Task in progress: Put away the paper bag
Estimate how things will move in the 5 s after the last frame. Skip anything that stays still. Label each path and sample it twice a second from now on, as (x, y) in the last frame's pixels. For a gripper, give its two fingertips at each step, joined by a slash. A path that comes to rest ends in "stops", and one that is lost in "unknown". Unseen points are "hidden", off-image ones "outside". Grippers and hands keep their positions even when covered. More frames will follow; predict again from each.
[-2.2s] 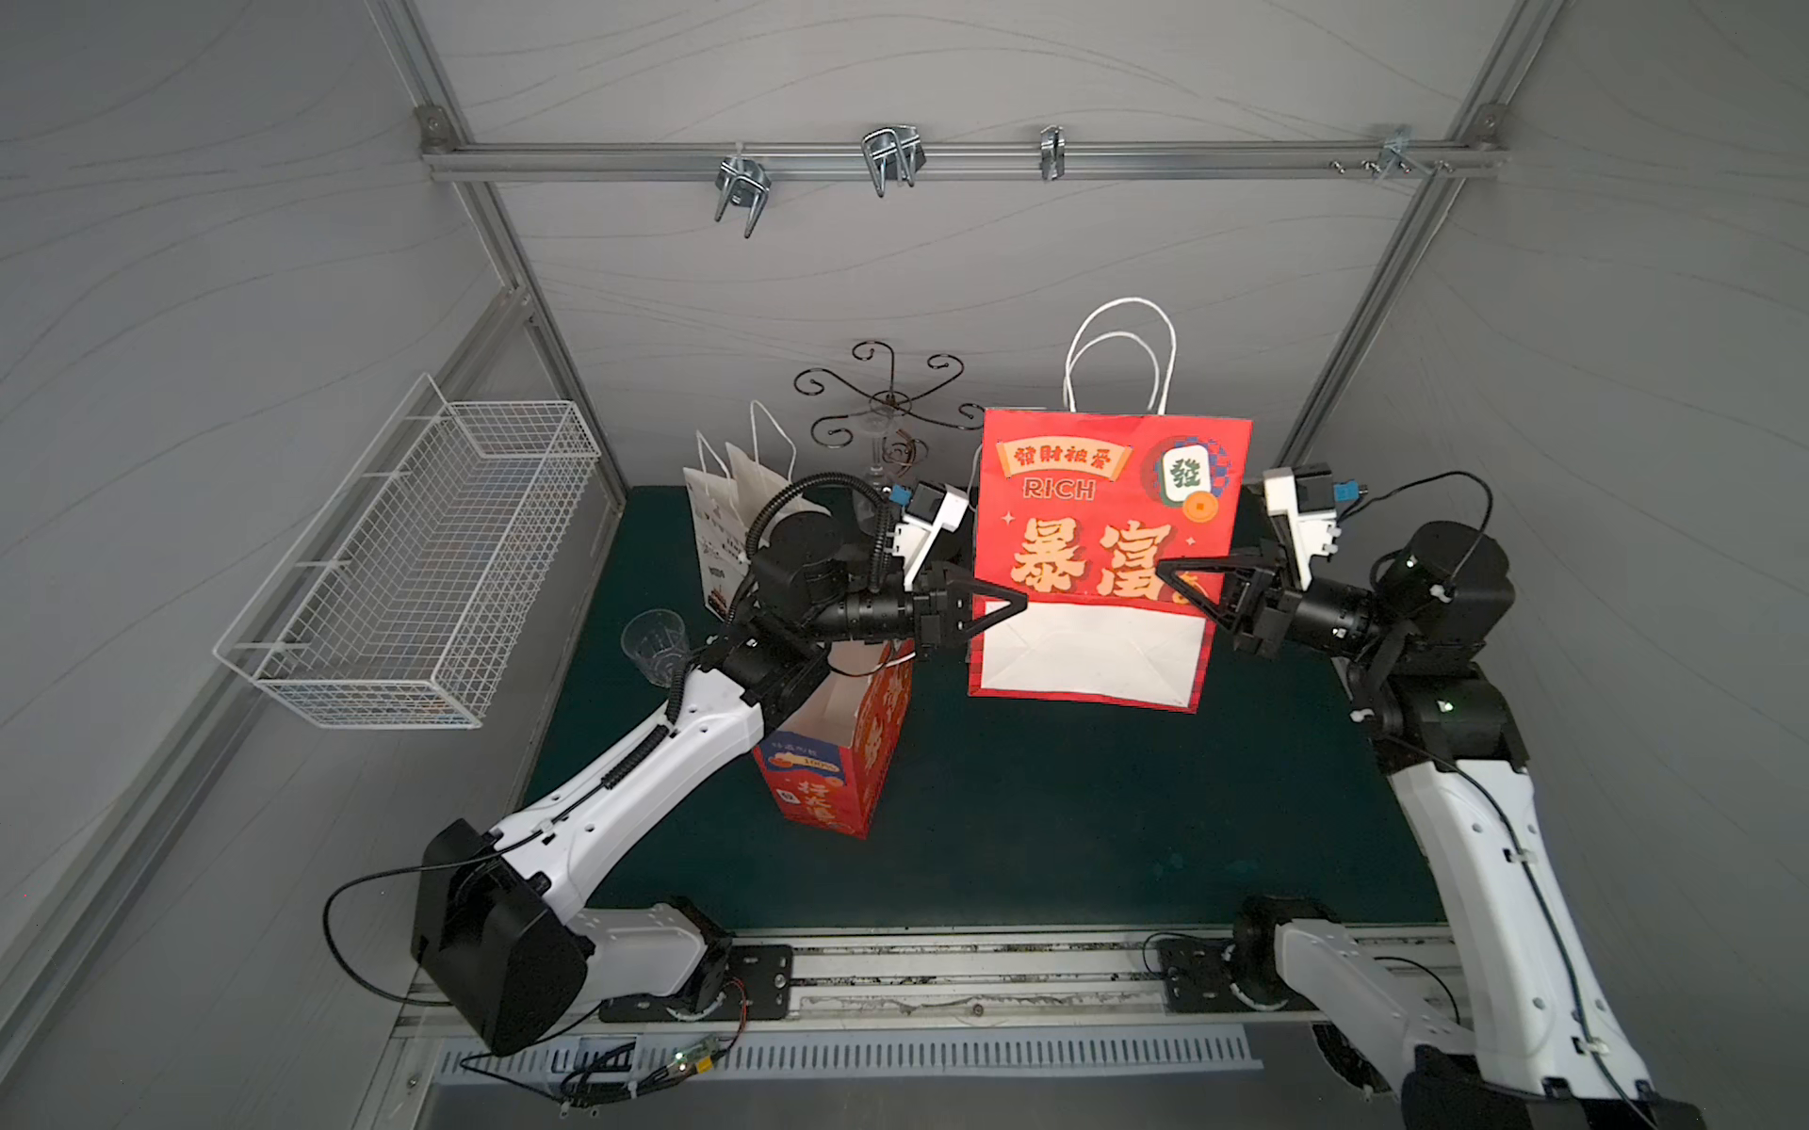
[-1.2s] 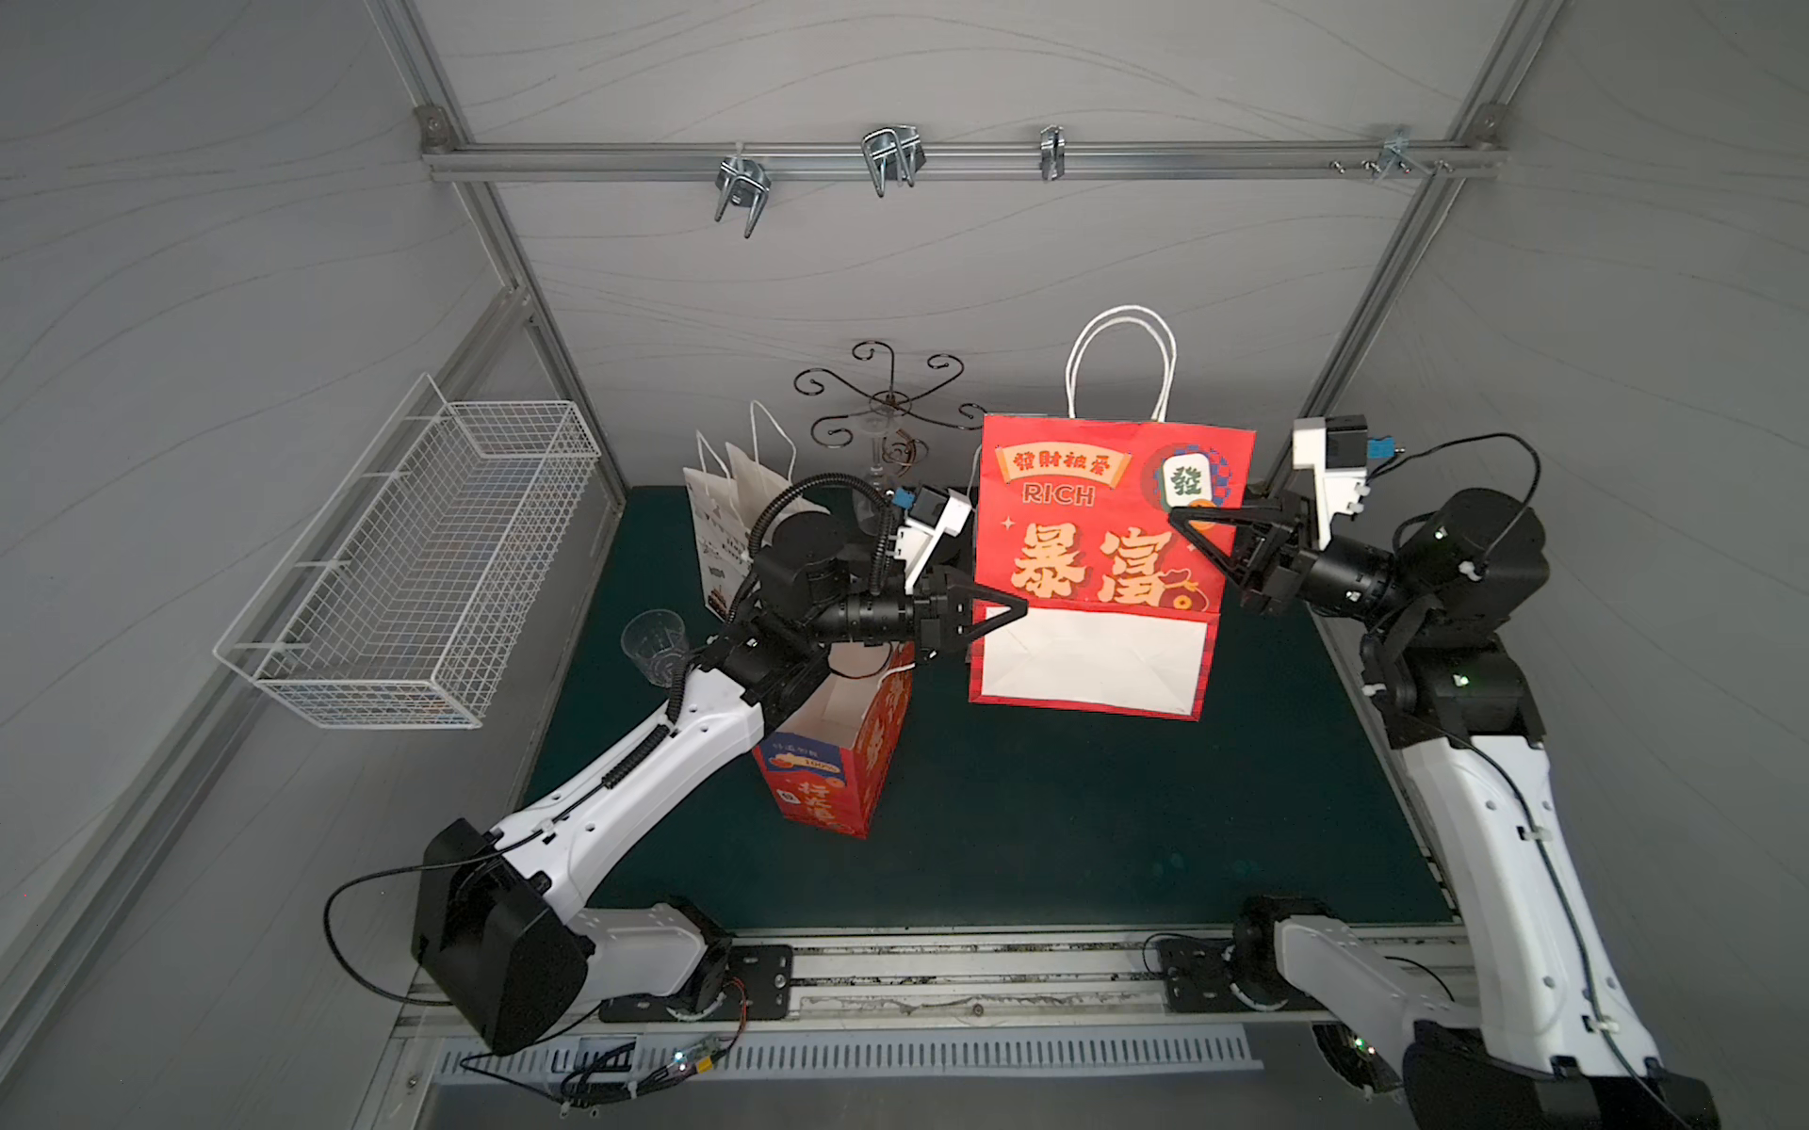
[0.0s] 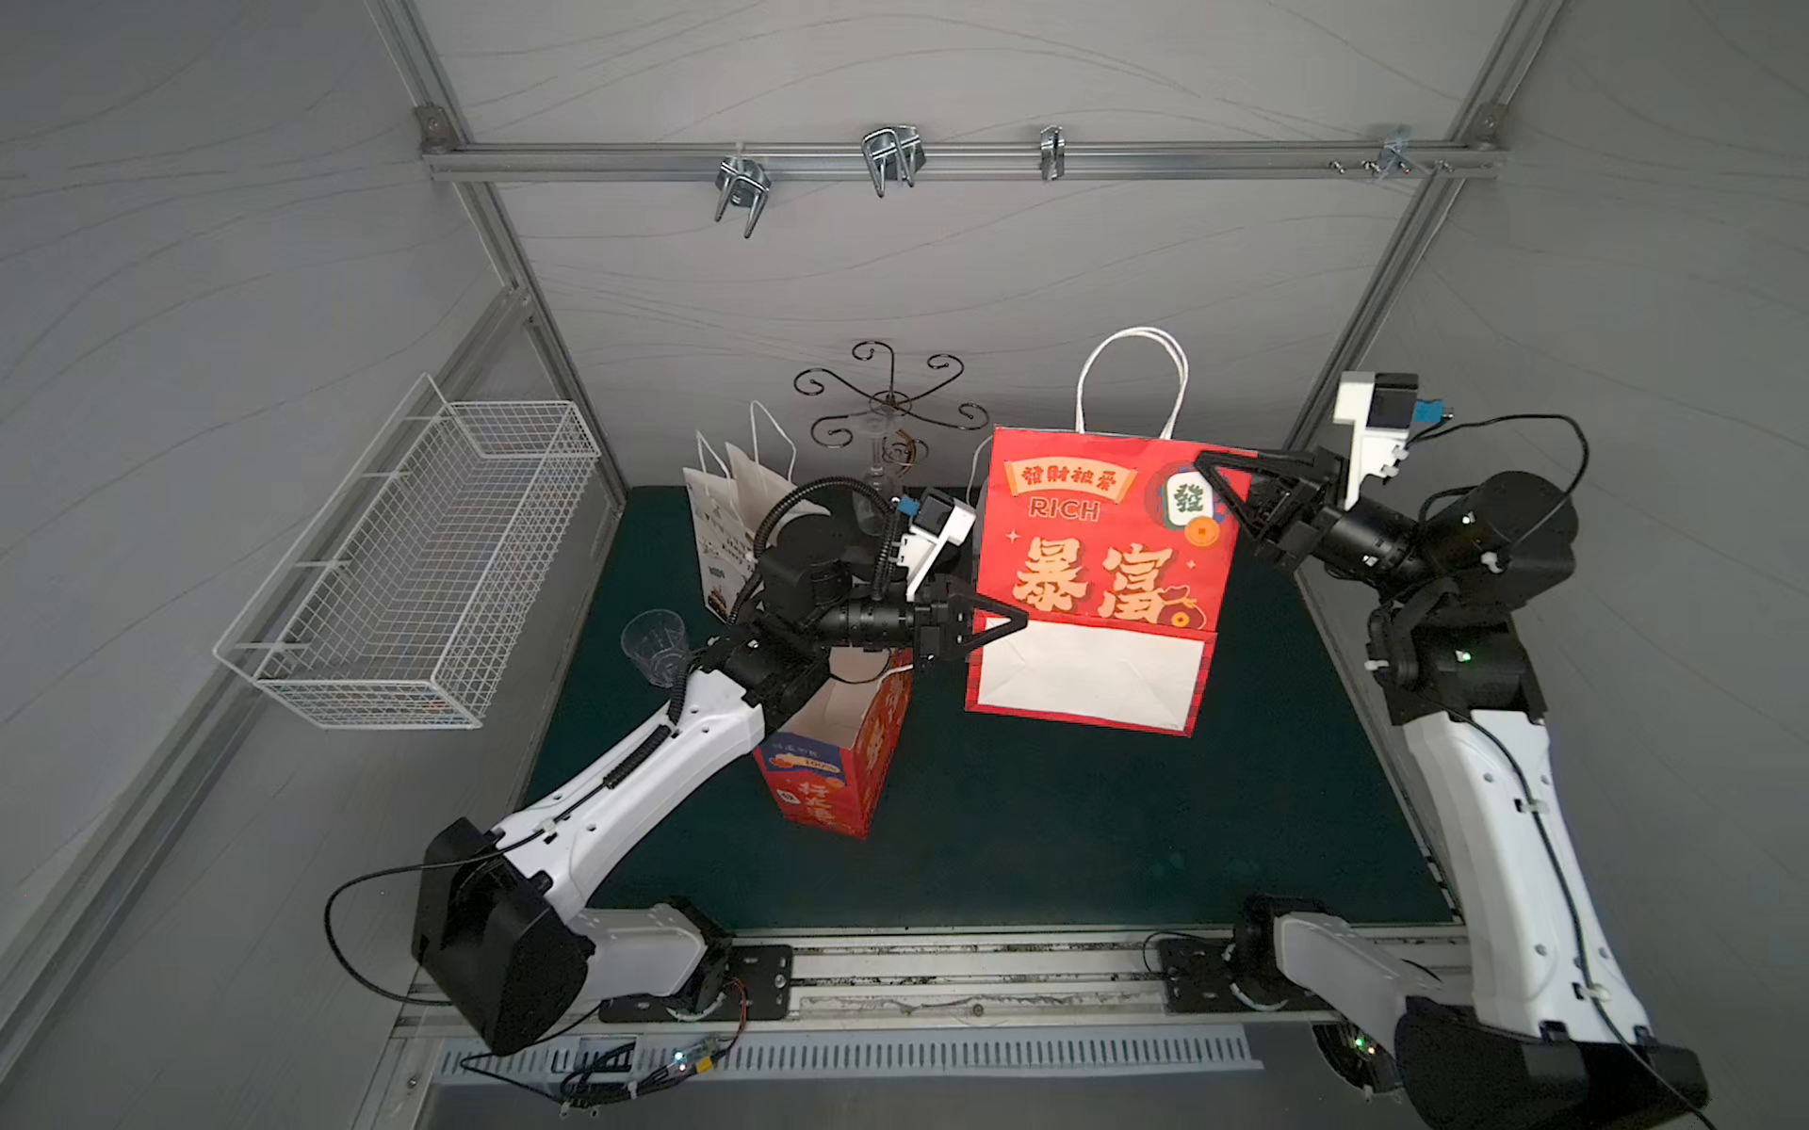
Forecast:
red paper bag with white base: (1105, 576) (1103, 566) (1103, 549) (1107, 533) (1111, 521) (1110, 528) (1108, 539) (1105, 548) (1102, 562) (1102, 573) (1102, 581)
robot's left gripper: (1027, 621)/(1027, 621) (1027, 619)/(1027, 619) (1024, 584)/(1024, 584) (1032, 582)/(1032, 582) (1038, 585)/(1038, 585) (1042, 578)/(1042, 578) (1043, 557)/(1043, 557) (1041, 537)/(1041, 537) (1032, 518)/(1032, 518) (1028, 495)/(1028, 495) (1022, 471)/(1022, 471)
robot's right gripper: (1203, 454)/(1205, 450) (1213, 454)/(1232, 428) (1188, 611)/(1235, 573) (1170, 600)/(1183, 574) (1176, 561)/(1176, 560) (1176, 575)/(1176, 574) (1173, 581)/(1173, 581) (1172, 592)/(1172, 591) (1171, 605)/(1171, 605) stops

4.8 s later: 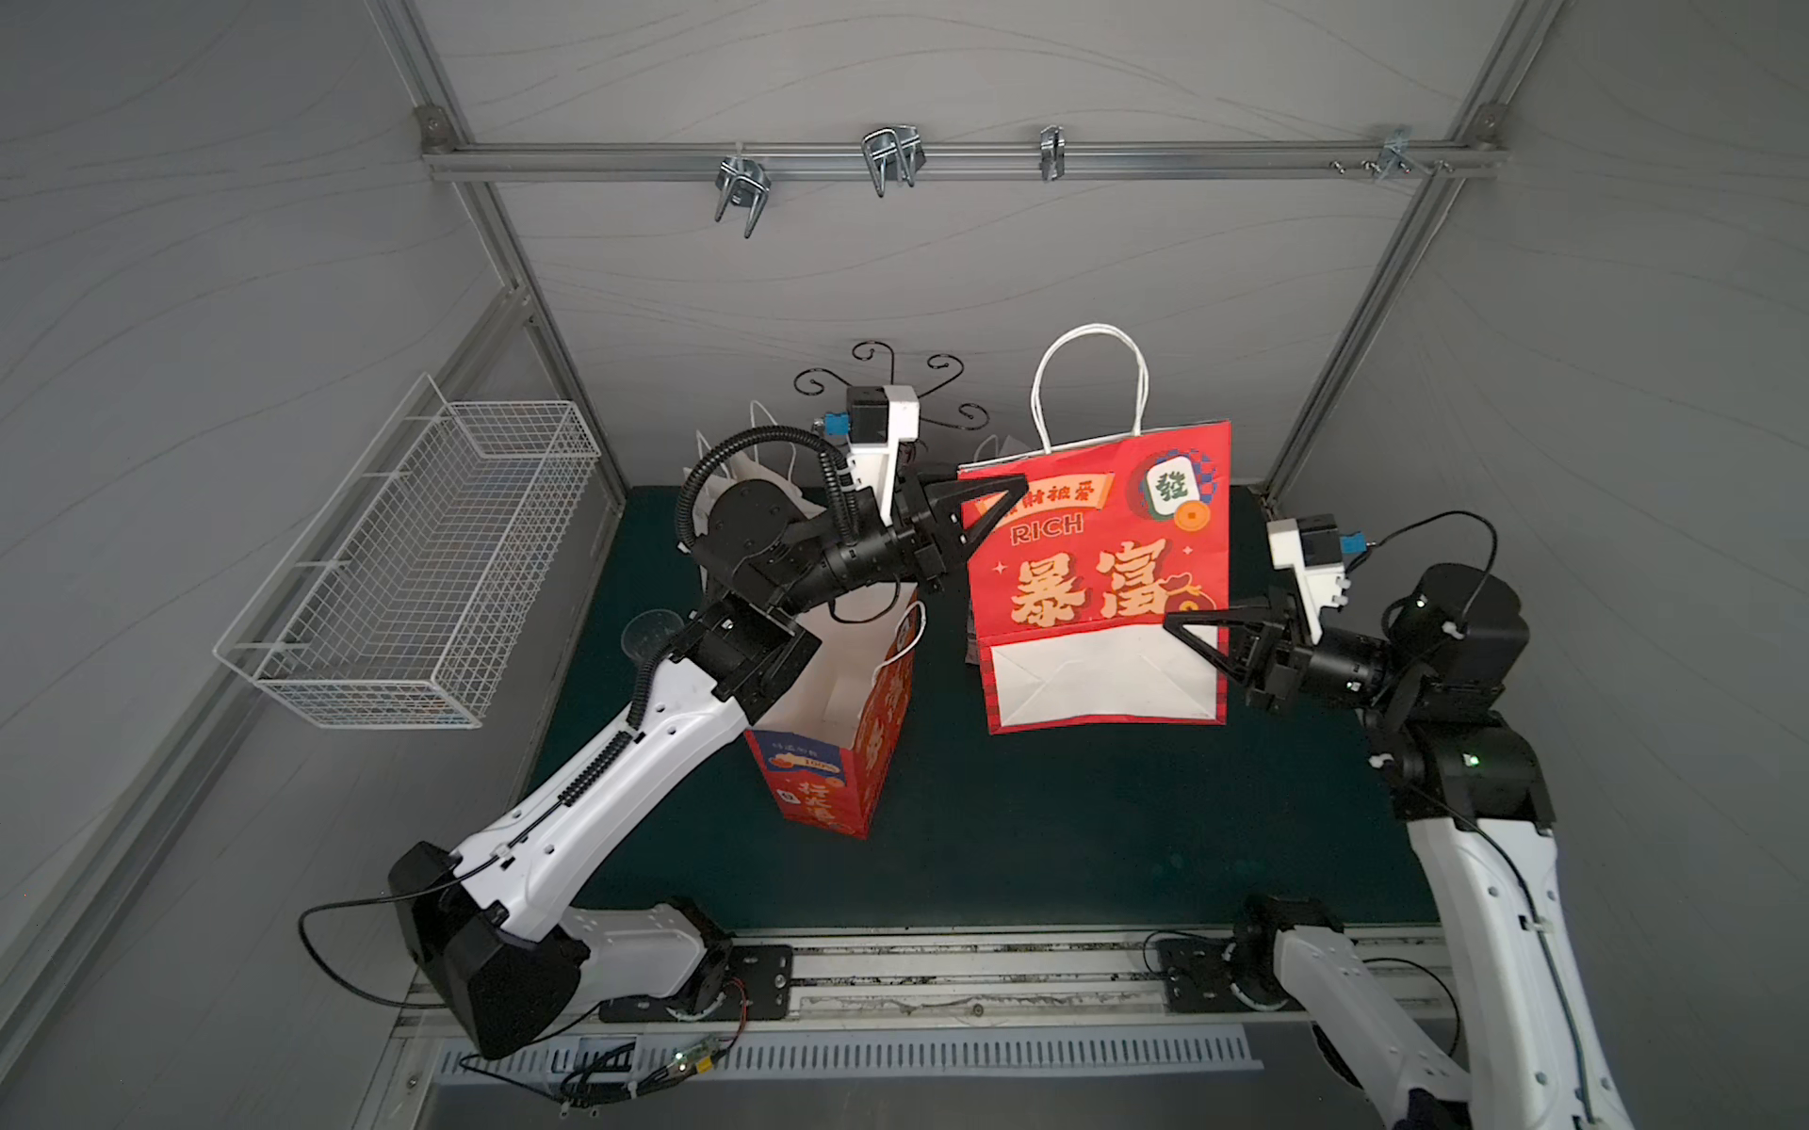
red paper bag with white base: (1100, 579) (1105, 585) (1181, 655) (1162, 706) (1119, 740) stops
robot's left gripper: (1020, 473)/(1025, 482) (994, 433)/(1032, 487) (909, 406)/(980, 452) (897, 419)/(968, 461) (878, 420)/(950, 461) (876, 421)/(948, 461) (877, 427)/(950, 465) (782, 446)/(870, 463) (725, 622)/(816, 629) (748, 649)/(820, 651) (791, 652)/(803, 653)
robot's right gripper: (1168, 617)/(1168, 616) (1173, 628)/(1173, 627) (1215, 685)/(1216, 684) (1188, 700)/(1189, 700) (1165, 740)/(1166, 741) (1179, 753)/(1180, 754) (1186, 743)/(1231, 762) (1202, 625)/(1241, 634) (1177, 609)/(1215, 615) stops

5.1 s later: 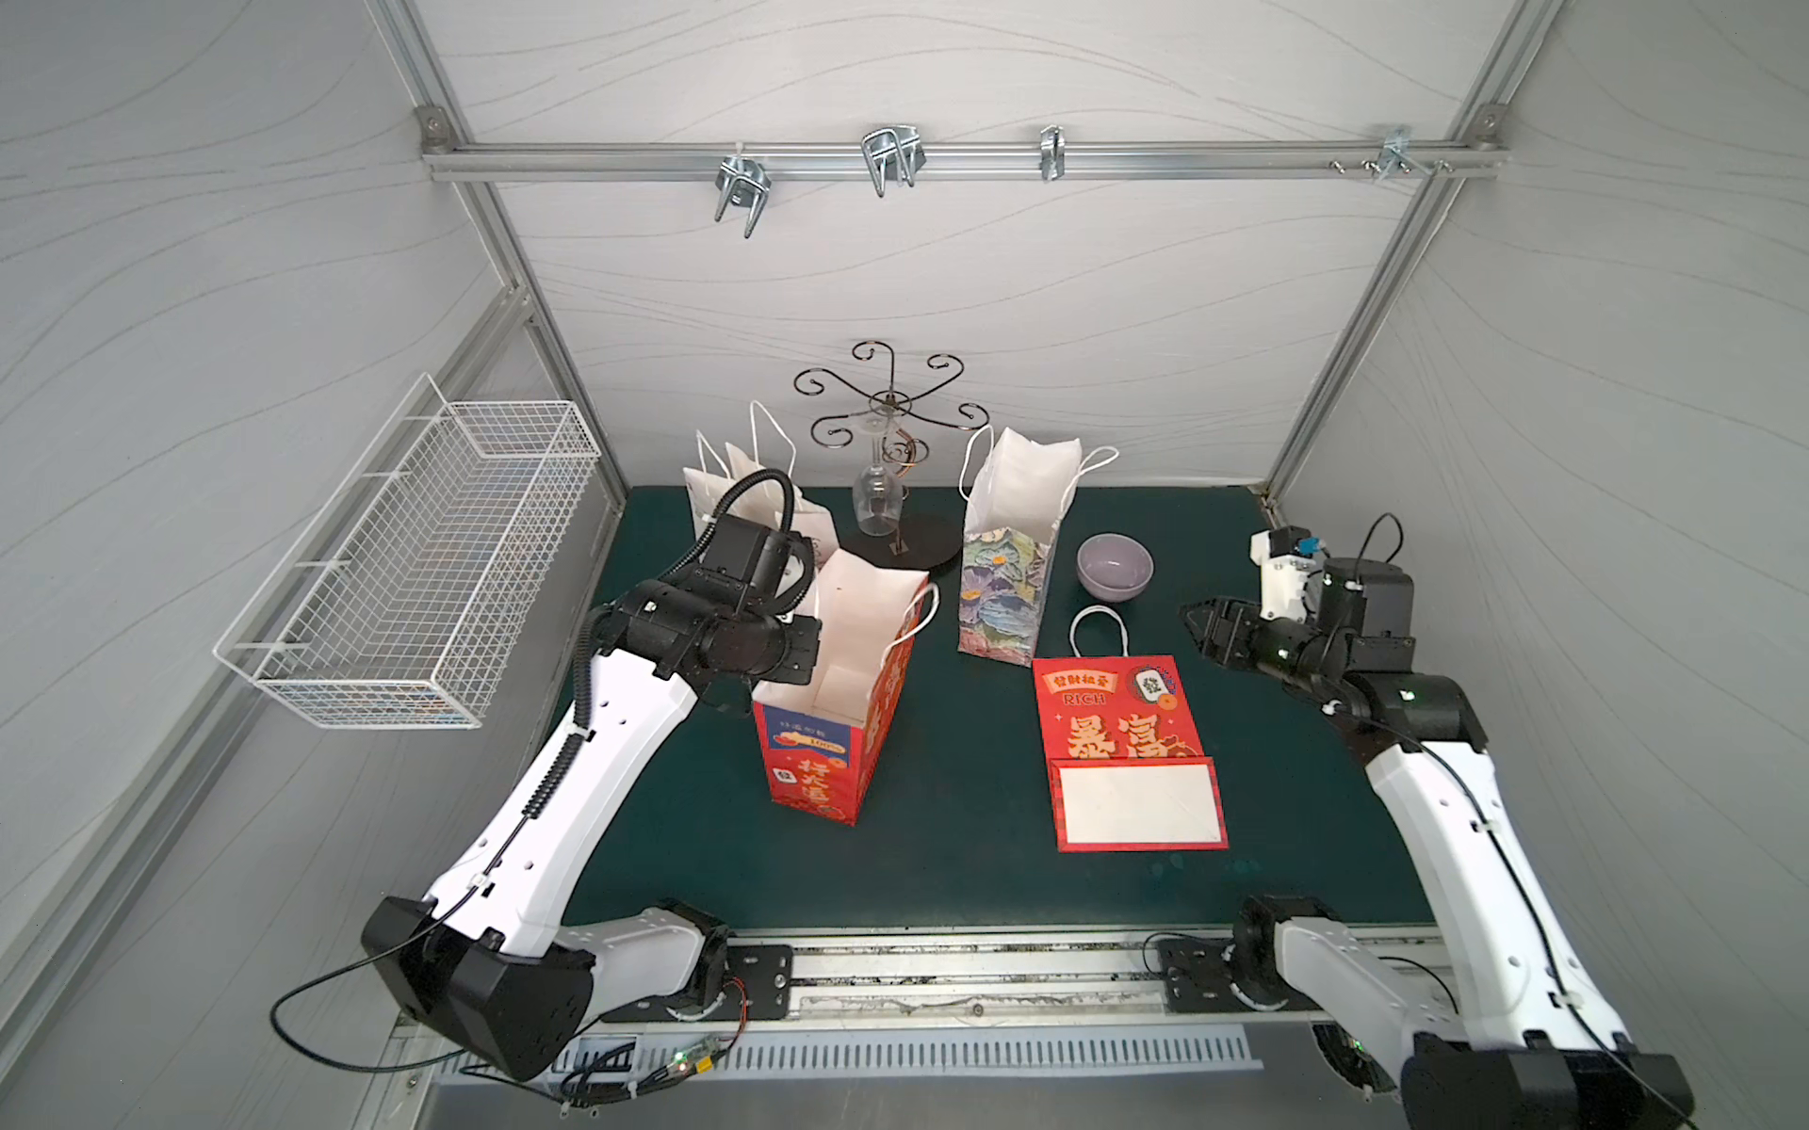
red paper bag with blue sides: (840, 684) (845, 689) (888, 710) (921, 731) (948, 734) stops
robot's left gripper: (798, 652)/(798, 652) (802, 668)/(802, 669) (852, 674)/(852, 675) (891, 681)/(891, 681) (908, 661)/(925, 703) (899, 638)/(920, 711) (880, 597)/(910, 677) (727, 618)/(798, 625) (721, 742)/(760, 728) (803, 730)/(830, 726) (813, 716)/(837, 713)
robot's right gripper: (1183, 610)/(1221, 616) (1179, 612)/(1217, 615) (1130, 655)/(1156, 630) (1083, 750)/(1086, 701) (1047, 751)/(1045, 702) (1041, 738)/(1042, 689) (1039, 740)/(1039, 690) (1035, 734)/(1038, 685) (1034, 740)/(1035, 690) (1038, 788)/(1031, 734) (1051, 801)/(1051, 749)

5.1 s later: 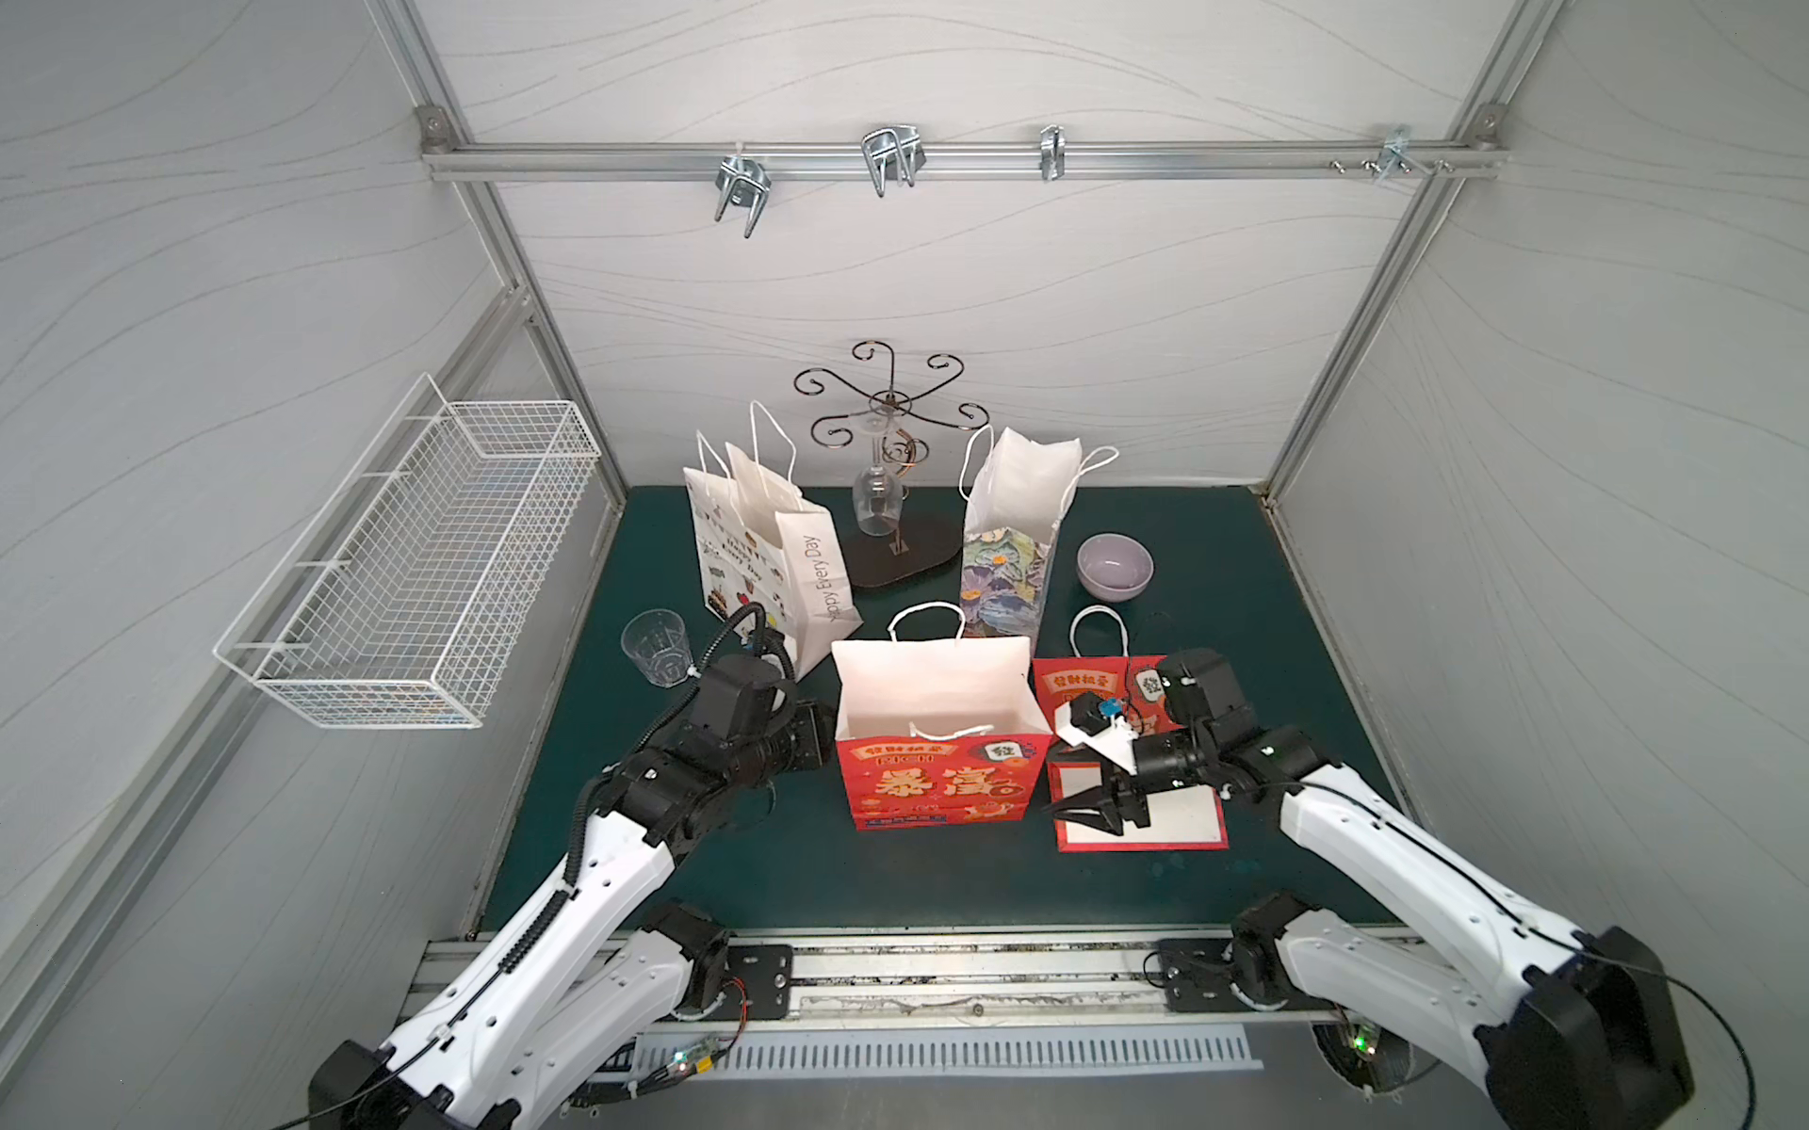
robot's left gripper: (812, 719)/(837, 716) (840, 740)/(859, 739) (839, 737)/(857, 736) (836, 739)/(853, 738) (842, 741)/(858, 740) stops
robot's right gripper: (1046, 810)/(1045, 758) (1013, 808)/(1008, 754) (1027, 776)/(1039, 727) (1087, 742)/(1117, 734) (1040, 763)/(1069, 771) (1003, 755)/(1030, 762) (1070, 694)/(1110, 690) (1090, 775)/(1110, 699) (1040, 740)/(1049, 667) (1016, 731)/(1013, 674) (1010, 710)/(1009, 690)

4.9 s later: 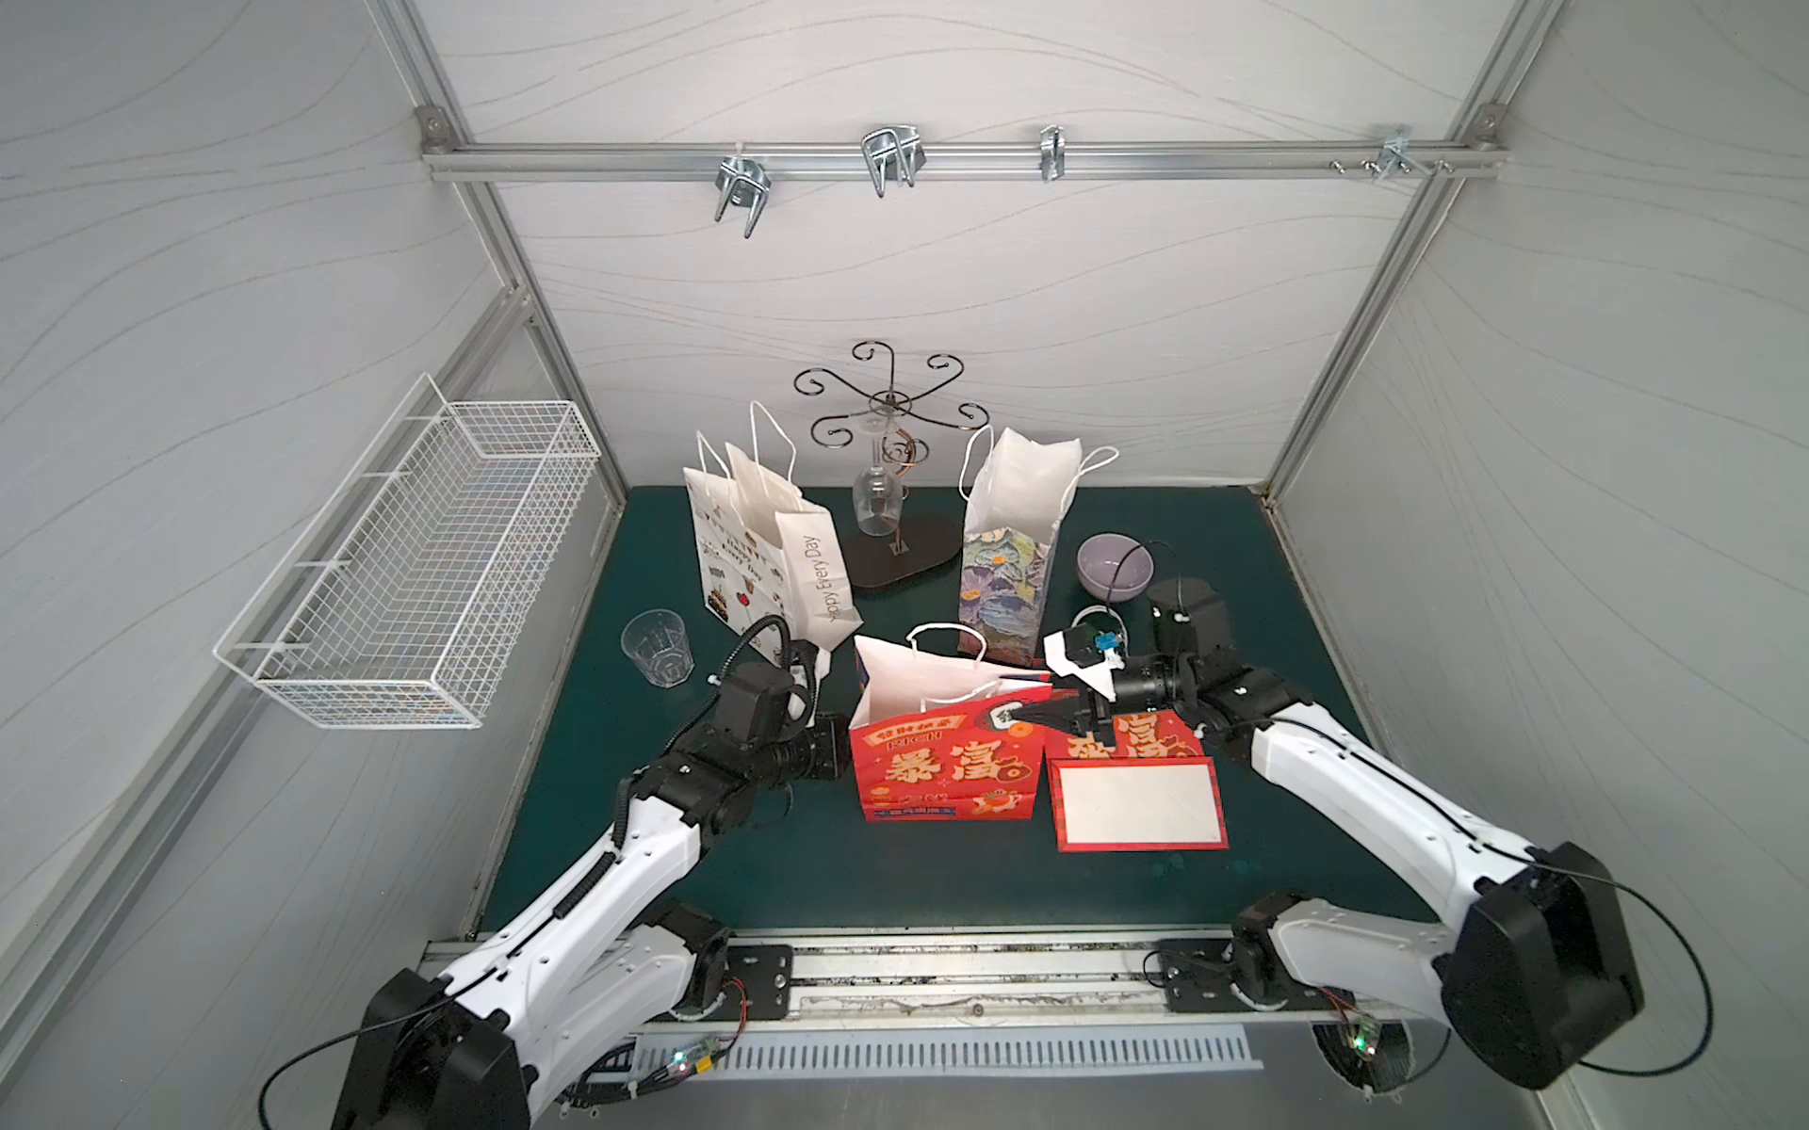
red paper bag with blue sides: (947, 732) (980, 694) (1015, 659) (1018, 664) (1012, 675) (1006, 672) (1012, 678) (1015, 685) (1011, 688) (1014, 683) (1018, 669)
robot's left gripper: (848, 730)/(864, 730) (829, 703)/(844, 704) (818, 687)/(859, 718) (889, 697)/(919, 758) (918, 697)/(938, 752) (932, 646)/(948, 691) (908, 592)/(939, 663) (909, 600)/(949, 673) (935, 602)/(955, 660) (957, 619)/(957, 620) (956, 600)/(956, 601)
robot's right gripper: (1012, 714)/(1009, 686) (1015, 695)/(1015, 694) (1107, 633)/(1107, 632) (1115, 631)/(1115, 629) (1101, 634)/(1101, 633) (1091, 643)/(1091, 642) (1093, 642)/(1093, 641) (1098, 646)/(1098, 645) (1088, 640)/(1088, 639) (1089, 636)/(1088, 631) (1090, 622)/(1089, 621)

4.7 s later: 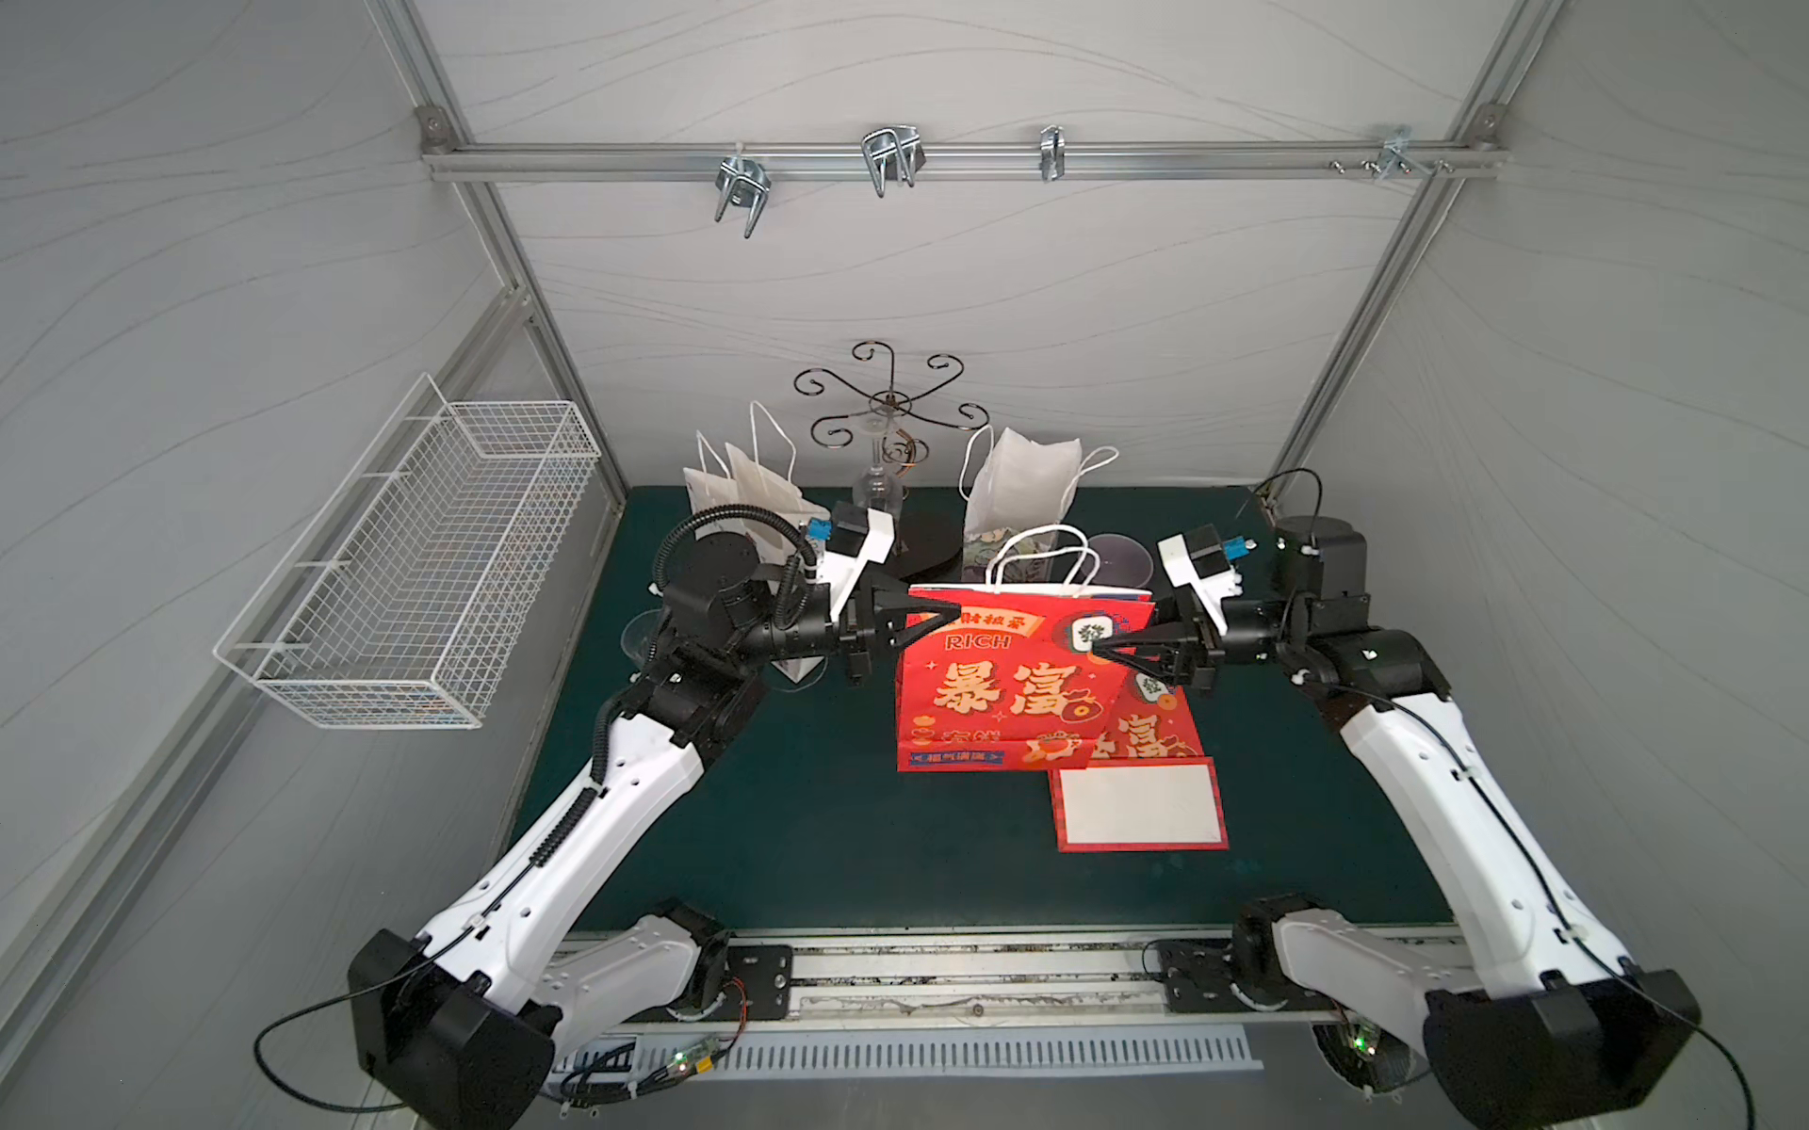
red paper bag with blue sides: (1018, 678) (1017, 663) (1012, 655) (1012, 650) (1011, 646) (1009, 640) (1008, 629) (1005, 620) (1003, 613) stops
robot's left gripper: (958, 609)/(958, 609) (948, 586)/(955, 610) (949, 616)/(949, 616) (942, 643)/(942, 643) (936, 652)/(942, 671) (929, 655)/(941, 692) (933, 687)/(936, 698) (940, 671)/(940, 671) (947, 639)/(947, 639) stops
robot's right gripper: (1093, 646)/(1090, 625) (1088, 615)/(1088, 615) (1085, 601)/(1085, 600) (1086, 591)/(1086, 590) (1086, 583)/(1085, 583) (1084, 574)/(1084, 573) (1083, 572)/(1083, 571) (1074, 581)/(1074, 579) (1088, 648)/(1078, 613) (1079, 634)/(1079, 633) (1080, 614)/(1080, 613)

